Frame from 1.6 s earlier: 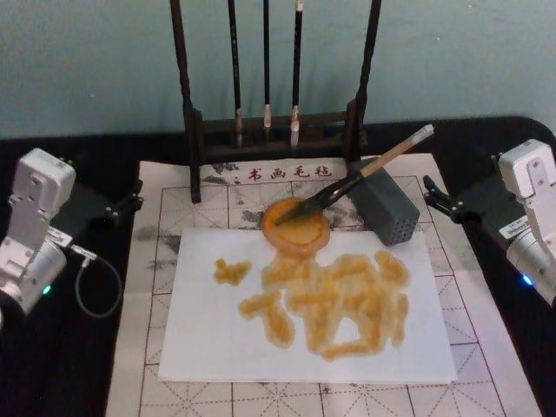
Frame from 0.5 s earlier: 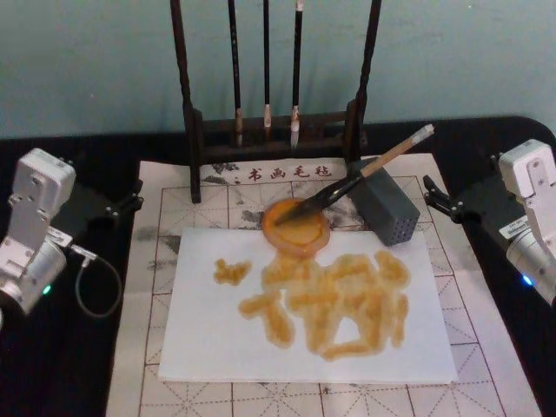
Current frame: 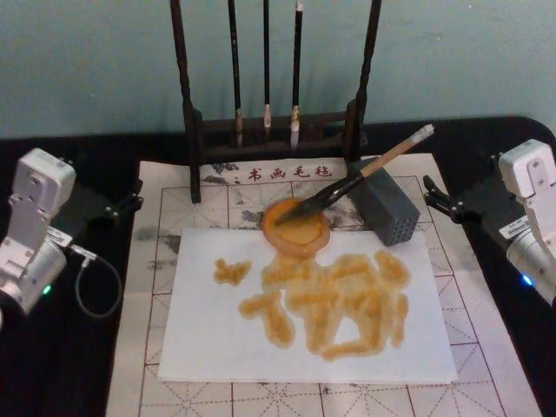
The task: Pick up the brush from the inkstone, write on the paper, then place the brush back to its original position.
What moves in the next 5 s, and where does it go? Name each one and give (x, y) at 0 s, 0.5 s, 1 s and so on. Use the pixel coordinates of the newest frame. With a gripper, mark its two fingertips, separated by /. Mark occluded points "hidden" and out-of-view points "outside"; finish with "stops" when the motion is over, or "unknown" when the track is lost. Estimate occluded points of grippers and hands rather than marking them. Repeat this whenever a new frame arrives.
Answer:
robot's right gripper: (428, 177)/(478, 149) (428, 177)/(478, 149) (424, 177)/(474, 152) (419, 172)/(463, 163) (414, 157)/(447, 170) (417, 153)/(443, 176) (417, 158)/(441, 184) (415, 158)/(439, 183) (416, 158)/(440, 183) (416, 157)/(439, 183) (411, 150)/(432, 178)

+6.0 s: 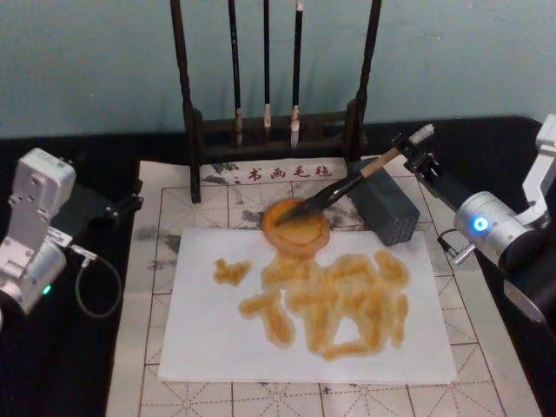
large wooden-handled calligraphy brush: (352, 179) (352, 179) (352, 179) (352, 179) (352, 179) (352, 178) (352, 177) (354, 165) (353, 158) (356, 158) (361, 156)
robot's right gripper: (392, 132)/(413, 160) (386, 125)/(406, 153) (382, 123)/(403, 151) (382, 124)/(403, 152) (384, 126)/(400, 148) (390, 134)/(396, 142) (391, 136)/(395, 141) (392, 126)/(396, 132) (389, 113)/(394, 118) (389, 113)/(394, 118) (395, 111)/(400, 116)

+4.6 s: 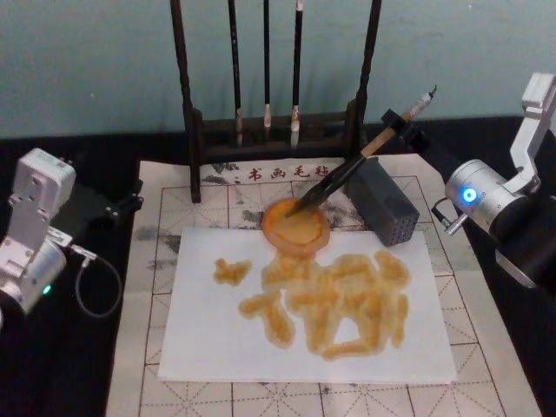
large wooden-handled calligraphy brush: (356, 158) (362, 156) (367, 151) (370, 146) (379, 145) (390, 148) (401, 151) (426, 172) (446, 189) (456, 202) (458, 211)
robot's right gripper: (390, 113)/(395, 118) (396, 111)/(401, 115) (401, 107)/(406, 111) (405, 101)/(410, 105) (405, 91)/(411, 95) (414, 81)/(419, 85) (434, 94)/(440, 96) (451, 115)/(457, 114) (464, 137)/(472, 134) (467, 150)/(476, 146) (465, 163)/(475, 157)

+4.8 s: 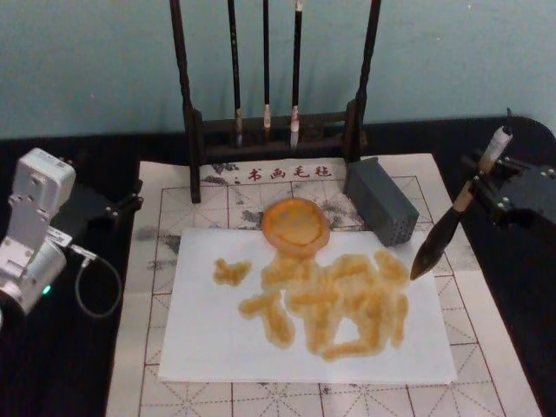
large wooden-handled calligraphy brush: (458, 207) (459, 218) (454, 227) (451, 240) (448, 251) (447, 261) (446, 269) (447, 262) (436, 210) (420, 162) (400, 137)
robot's right gripper: (466, 158)/(475, 153) (465, 170)/(474, 164) (458, 181)/(467, 175) (453, 193)/(462, 186) (448, 208)/(456, 200) (445, 217)/(453, 208) (443, 225)/(450, 216) (444, 219)/(452, 210) (457, 165)/(464, 159) (446, 106)/(452, 104) (439, 77)/(444, 80)

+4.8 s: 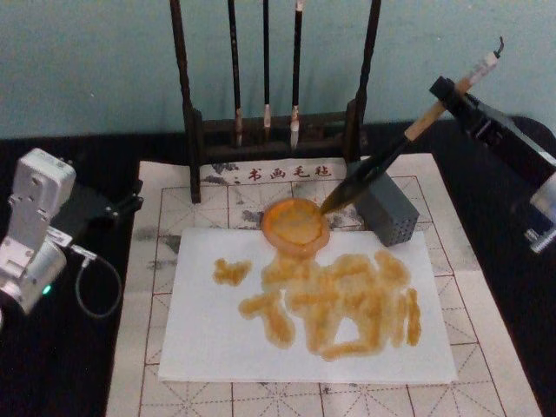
large wooden-handled calligraphy brush: (407, 136) (389, 139) (375, 146) (368, 157) (365, 163) (361, 168) (357, 173) stops
robot's right gripper: (441, 84)/(446, 85) (432, 82)/(436, 87) (413, 100)/(416, 107) (409, 117)/(413, 124) (407, 127)/(410, 134) (400, 133)/(404, 140) (396, 137)/(400, 144) (396, 140)/(400, 147) (397, 140)/(400, 147) (393, 134)/(402, 150) (389, 126)/(406, 158)

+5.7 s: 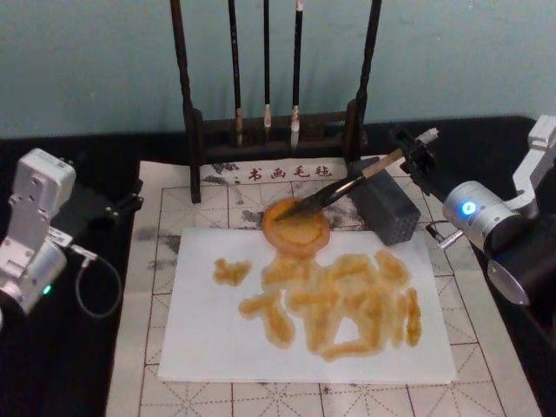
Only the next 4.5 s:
robot's right gripper: (390, 127)/(409, 161) (403, 143)/(422, 177) (404, 157)/(431, 183) (377, 186)/(421, 187) (372, 203)/(422, 189) stops

